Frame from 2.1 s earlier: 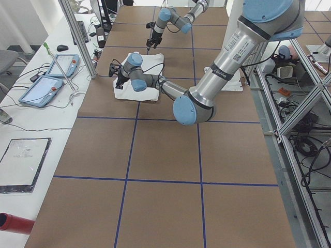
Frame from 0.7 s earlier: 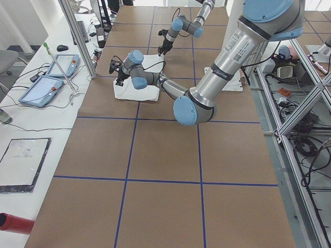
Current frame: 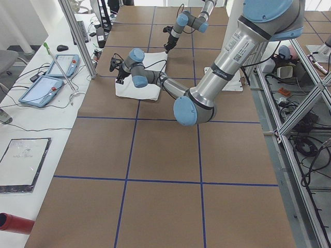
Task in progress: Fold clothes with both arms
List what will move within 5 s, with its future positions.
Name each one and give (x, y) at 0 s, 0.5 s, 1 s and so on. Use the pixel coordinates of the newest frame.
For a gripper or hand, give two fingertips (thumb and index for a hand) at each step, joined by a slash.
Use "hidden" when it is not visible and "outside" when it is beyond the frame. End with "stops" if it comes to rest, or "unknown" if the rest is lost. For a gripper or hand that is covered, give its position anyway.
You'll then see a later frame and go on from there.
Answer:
white cloth garment: (141, 76) (153, 72) (164, 69) (173, 66) (173, 66) (173, 66) (173, 66) (173, 66) (173, 66) (172, 67) (164, 72)
robot's left gripper: (117, 83)/(118, 79) (119, 80)/(119, 77) (126, 76)/(127, 72) (134, 75)/(135, 71) (151, 82)/(151, 75) (171, 85)/(168, 79) (175, 87)/(172, 82) (173, 87)/(170, 81) (172, 90)/(169, 85) (171, 89)/(170, 88) (162, 90)/(161, 90)
robot's right gripper: (166, 53)/(166, 53) (187, 51)/(187, 51) (205, 50)/(205, 49) (195, 49)/(199, 45) (172, 42)/(178, 38) (162, 40)/(167, 36) (159, 38)/(162, 33) stops

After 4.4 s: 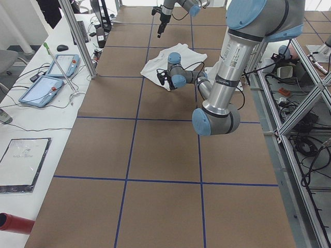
white cloth garment: (173, 66) (166, 71) (159, 76) (152, 81) (150, 81) stops
robot's left gripper: (171, 90)/(170, 88) (166, 89)/(166, 89) (143, 96)/(143, 96) (120, 95)/(120, 95) (115, 94)/(115, 94) (112, 92)/(112, 91) (110, 97)/(110, 90) (111, 104)/(112, 97) (112, 109)/(114, 102) (113, 112)/(115, 104) (114, 113)/(115, 106)
robot's right gripper: (158, 38)/(162, 33) (159, 38)/(162, 33) (159, 38)/(162, 33) (158, 38)/(162, 33) (158, 38)/(162, 33) (158, 39)/(162, 34) (162, 45)/(164, 40) (167, 60)/(167, 54) (171, 71)/(168, 63) (173, 75)/(170, 67) (179, 77)/(175, 69)

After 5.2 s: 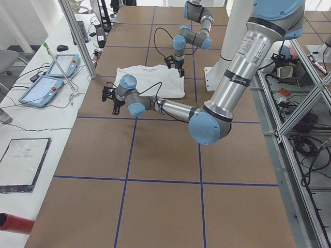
robot's right gripper: (180, 77)/(176, 69) (183, 77)/(178, 69) (184, 78)/(179, 69) (183, 71)/(179, 63) (184, 61)/(179, 54) (182, 65)/(177, 57) (179, 75)/(175, 66) (181, 78)/(177, 69) (181, 77)/(178, 68) (181, 69)/(178, 61) (181, 62)/(178, 53)

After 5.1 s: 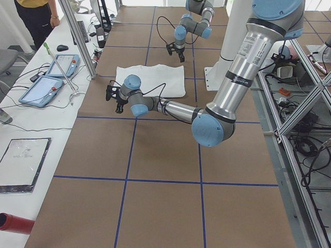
human hand on the right: (52, 26)/(55, 27) (52, 26)/(55, 27) (52, 26)/(55, 27) (47, 26)/(50, 27) (41, 26)/(44, 28) (35, 26)/(38, 28) (37, 34)/(40, 37) (42, 29)/(45, 31) (38, 26)/(40, 29) (27, 26)/(29, 29) (15, 26)/(18, 29)
robot's left gripper: (117, 111)/(118, 103) (118, 110)/(119, 102) (119, 107)/(120, 98) (125, 97)/(127, 88) (130, 91)/(133, 82) (131, 88)/(135, 80) stops
robot's right gripper: (181, 62)/(178, 53) (177, 62)/(175, 54) (174, 66)/(177, 59) (172, 66)/(178, 61) (174, 66)/(182, 63) (180, 68)/(188, 65) (181, 69)/(189, 66) (178, 69)/(186, 67) (177, 70)/(184, 68) (177, 70)/(183, 69) (179, 70)/(180, 69)

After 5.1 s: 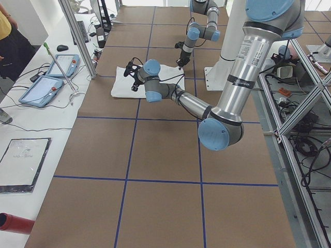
white cloth garment: (149, 82) (150, 81) (151, 81) (152, 80) (154, 79) (156, 79) (156, 79) (156, 79) (157, 78) (158, 77) (160, 77)
human hand on the left: outside (17, 57)/(14, 61) (26, 51)/(24, 55) (35, 44)/(35, 48) (41, 40)/(43, 44) (46, 37)/(49, 40) (49, 36)/(52, 39) (52, 34)/(56, 37) stops
human hand on the right: (14, 26)/(17, 29) (28, 33)/(31, 36) (37, 29)/(41, 31) (45, 24)/(49, 26) (48, 22)/(56, 23) (51, 21)/(60, 22) (52, 21)/(61, 23) (54, 21)/(62, 24) stops
robot's left gripper: (133, 88)/(136, 80) (133, 87)/(137, 79) (140, 83)/(143, 75) (162, 84)/(162, 76) (182, 90)/(179, 82) (191, 92)/(187, 85) (192, 93)/(189, 87) (192, 94)/(189, 90) (190, 93)/(190, 92) (190, 87)/(190, 87) (194, 76)/(194, 76)
robot's right gripper: (179, 69)/(180, 69) (180, 67)/(180, 66) (181, 66)/(182, 66) (182, 65)/(183, 65) (185, 65)/(186, 65) (186, 65)/(187, 65) (186, 65)/(187, 65) (186, 65)/(187, 65) (186, 65)/(187, 65) (186, 64)/(187, 64) (190, 58)/(190, 57)

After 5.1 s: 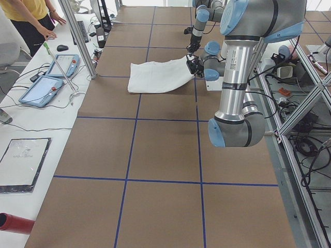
white cloth garment: (160, 76) (155, 76) (152, 76) (150, 77) (147, 77) stops
human hand on the left: (53, 34)/(56, 37) (53, 34)/(56, 37) (53, 34)/(56, 37) (53, 34)/(56, 37) (53, 34)/(56, 38) (50, 34)/(53, 38) (46, 35)/(47, 39) (41, 36)/(42, 39) (45, 36)/(46, 40) (49, 36)/(51, 40) (52, 36)/(54, 41)
human hand on the right: (55, 22)/(63, 25) (55, 23)/(63, 25) (56, 23)/(64, 24) (57, 22)/(64, 24) (58, 22)/(65, 23) (58, 22)/(65, 23) (57, 22)/(65, 23) (57, 22)/(66, 23) (57, 19)/(64, 20) (57, 15)/(63, 16) (57, 13)/(62, 14)
robot's left gripper: (194, 74)/(194, 74) (180, 65)/(180, 65) (157, 67)/(157, 66) (141, 73)/(141, 73) (135, 78)/(135, 78) (131, 84)/(131, 83) (122, 91)/(125, 81) (116, 98)/(123, 87) (119, 104)/(127, 93) (128, 113)/(136, 101) (128, 131)/(136, 119)
robot's right gripper: (190, 56)/(190, 56) (175, 48)/(176, 48) (157, 50)/(158, 50) (144, 54)/(145, 54) (136, 60)/(137, 59) (132, 62)/(134, 61) (125, 51)/(132, 48) (130, 34)/(135, 30) (138, 20)/(141, 16) (144, 18)/(146, 14) (148, 17)/(149, 13)

